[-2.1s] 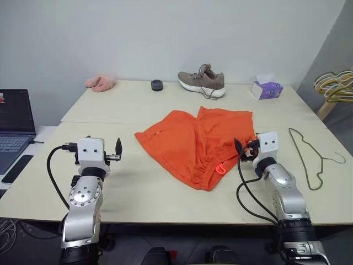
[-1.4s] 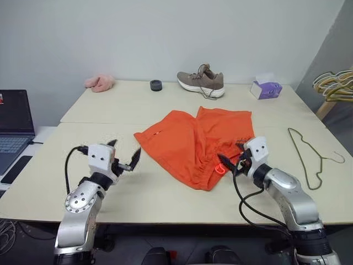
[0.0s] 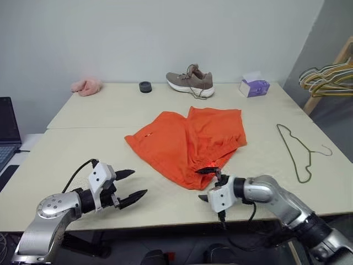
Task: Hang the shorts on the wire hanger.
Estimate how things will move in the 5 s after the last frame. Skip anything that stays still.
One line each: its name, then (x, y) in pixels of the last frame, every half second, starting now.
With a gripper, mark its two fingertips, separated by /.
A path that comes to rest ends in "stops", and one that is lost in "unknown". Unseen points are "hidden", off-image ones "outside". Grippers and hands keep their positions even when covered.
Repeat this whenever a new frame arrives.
orange shorts: (187, 144) (188, 141) (189, 139) (188, 140) (187, 145) (185, 160) (185, 166) (191, 143) (187, 85) (175, 80) (183, 152)
green wire hanger: (301, 153) (301, 153) (301, 153) (293, 148) (286, 145) (286, 144) (289, 144) (292, 144) (290, 141) stops
left gripper: (135, 171)/(147, 190) (136, 159)/(147, 179) (139, 149)/(148, 171) (138, 153)/(142, 165) (135, 162)/(135, 166) (133, 202)/(133, 205) (143, 231)/(143, 234) (152, 169)/(151, 172) (147, 52)/(147, 56) (138, 70)/(138, 74) (146, 195)/(145, 198)
right gripper: (198, 196)/(195, 172) (199, 178)/(196, 164) (205, 158)/(203, 153) (207, 159)/(205, 154) (213, 168)/(212, 163) (231, 186)/(229, 182) (237, 172)/(236, 169) (235, 137)/(234, 134) (224, 62)/(224, 59) (217, 74)/(217, 70) (229, 177)/(227, 174)

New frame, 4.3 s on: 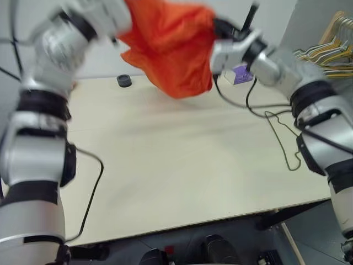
orange shorts: (172, 47) (180, 130) (184, 167) (186, 173) (186, 173) (191, 168) (183, 177) (180, 180) stops
left gripper: (132, 11)/(132, 15) (146, 158)/(146, 161) (137, 219)/(137, 222) (138, 229)/(138, 232) (139, 207)/(139, 235) (151, 181)/(153, 205) (150, 172)/(154, 195) (152, 165)/(157, 192) stops
right gripper: (213, 25)/(213, 20) (223, 148)/(222, 145) (239, 190)/(238, 187) (240, 200)/(239, 193) (236, 204)/(228, 173) (231, 130)/(245, 116) (225, 140)/(240, 129) (221, 143)/(234, 134) (216, 142)/(229, 134) (212, 141)/(224, 134) (213, 144)/(220, 140)

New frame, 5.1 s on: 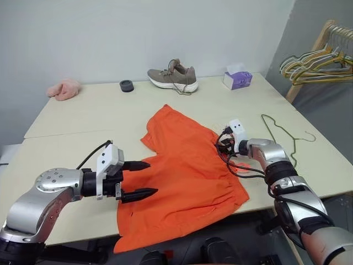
orange shorts: (179, 180) (183, 173) (187, 174) (191, 172) (191, 172) (191, 172) (191, 172) (185, 174) stops
green wire hanger: (285, 141) (286, 141) (287, 141) (291, 142) (290, 142) (291, 143) (290, 142) (283, 139) (281, 139) (273, 138) (252, 110)
left gripper: (151, 165)/(158, 190) (149, 165)/(158, 188) (153, 160)/(163, 182) (162, 157)/(172, 180) (152, 166)/(159, 189) (147, 172)/(153, 195) (162, 152)/(169, 176) (178, 135)/(186, 161) (179, 137)/(187, 165) (169, 135)/(178, 159) (152, 117)/(165, 135)
right gripper: (214, 145)/(219, 141) (215, 135)/(217, 132) (212, 141)/(215, 139) (236, 144)/(249, 129) (242, 177)/(246, 158) (246, 192)/(248, 170) (251, 156)/(263, 142) (284, 144)/(302, 138) (277, 147)/(287, 145) (277, 148)/(282, 145) (268, 116)/(270, 113)

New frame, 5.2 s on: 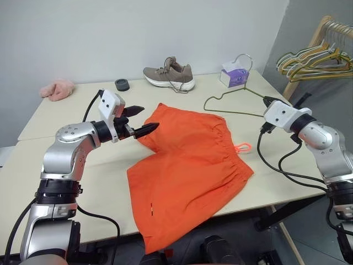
green wire hanger: (243, 97) (192, 107) (188, 136) (190, 152) (188, 155) (187, 147) (187, 134) (187, 121) (174, 126) (166, 131) (169, 134)
left gripper: (145, 108)/(159, 124) (151, 120)/(160, 136) (158, 138)/(162, 149) (158, 146)/(159, 150) (149, 149)/(149, 151) (140, 145)/(141, 148) (134, 137)/(137, 140) (129, 129)/(133, 133) (140, 143)/(144, 151) (147, 146)/(151, 154) (148, 149)/(152, 157)
right gripper: (263, 100)/(264, 97) (218, 104)/(219, 100) (204, 110)/(205, 107) (206, 125)/(209, 118) (202, 139)/(209, 130) (197, 135)/(205, 128) (198, 125)/(203, 119) (198, 114)/(201, 111) (184, 115)/(184, 112) (175, 120)/(175, 116) (177, 124)/(177, 120)

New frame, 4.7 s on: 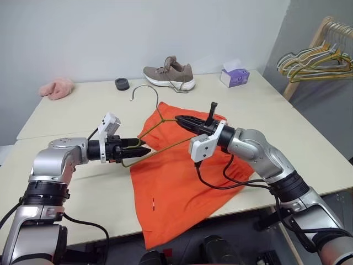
green wire hanger: (167, 130) (170, 137) (169, 136) (170, 135) (170, 134) (178, 145) (182, 150) (186, 151) (198, 152) (243, 140) (271, 147)
left gripper: (146, 142)/(151, 150) (149, 153)/(153, 161) (149, 164)/(152, 171) (151, 168)/(152, 172) (151, 164)/(152, 167) (151, 161)/(152, 164) (152, 161)/(154, 164) (155, 163)/(156, 166) (156, 148)/(159, 162) (142, 137)/(149, 149) (146, 145)/(152, 157)
right gripper: (175, 120)/(175, 116) (178, 126)/(178, 123) (177, 125)/(177, 122) (178, 125)/(177, 121) (187, 139)/(191, 114) (207, 156)/(211, 129) (209, 164)/(212, 149) (211, 163)/(212, 159) (223, 167)/(224, 164) (262, 171)/(264, 168) (284, 178)/(286, 175)

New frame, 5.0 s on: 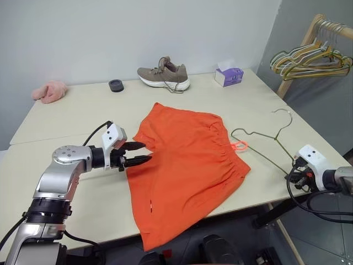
orange shorts: (183, 173) (176, 174) (170, 176) (166, 179) (164, 184) (164, 185) (164, 185) (163, 185) (162, 184) (162, 179) (159, 180)
green wire hanger: (271, 147) (255, 155) (250, 158) (249, 166) (253, 182) (260, 185) (266, 186) (257, 186) (248, 186) (239, 168) (232, 185)
right gripper: (284, 178)/(286, 175) (275, 183)/(277, 181) (271, 186)/(273, 183) (272, 192)/(273, 189) (279, 201)/(280, 198) (286, 212)/(288, 208) (293, 223)/(294, 219) (281, 225)/(282, 222) (267, 227)/(268, 224) (245, 201)/(246, 199) (251, 224)/(252, 221)

